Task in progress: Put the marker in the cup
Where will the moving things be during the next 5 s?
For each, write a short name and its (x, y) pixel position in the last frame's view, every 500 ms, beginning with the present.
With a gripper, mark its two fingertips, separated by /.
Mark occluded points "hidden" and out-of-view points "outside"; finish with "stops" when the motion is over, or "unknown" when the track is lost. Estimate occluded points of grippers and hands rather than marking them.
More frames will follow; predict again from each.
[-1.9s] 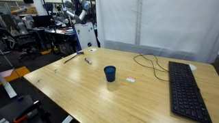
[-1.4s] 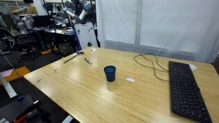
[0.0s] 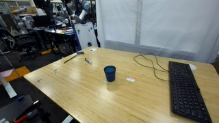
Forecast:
gripper: (71, 14)/(53, 19) (73, 25)/(55, 28) (74, 28)/(57, 30) (78, 41)/(63, 43) (85, 43)/(74, 45) (87, 44)/(77, 47) (86, 46)/(78, 49) (88, 48)/(79, 51) (91, 52)/(82, 55) (93, 55)/(84, 58) (92, 58)/(83, 60)

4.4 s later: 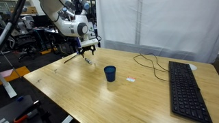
black and white marker: (88, 61) (88, 61) (88, 61) (89, 61) (89, 60) (91, 58) (93, 55) (91, 55) (89, 55) (90, 53) (94, 51)
gripper: (92, 55)/(84, 57) (92, 57)/(84, 59) (92, 59)/(83, 61) (91, 59)/(87, 60) (90, 60)/(88, 60) (91, 56)/(90, 57) (94, 52)/(92, 53) (92, 53)/(90, 54) (89, 52)/(87, 53) (90, 52)/(88, 52) (96, 46)/(94, 47)

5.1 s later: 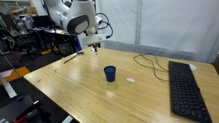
black and white marker: (95, 50) (100, 54) (103, 57) (105, 59) hidden hidden hidden hidden hidden hidden (110, 70)
gripper: (96, 46)/(94, 46) (101, 48)/(99, 49) (105, 51)/(102, 51) (110, 52)/(108, 52) (111, 54)/(109, 54) (110, 56)/(107, 56) (113, 58)/(110, 58) (112, 59)/(109, 59) (113, 59)/(106, 59) (117, 57)/(104, 56) (113, 52)/(100, 51)

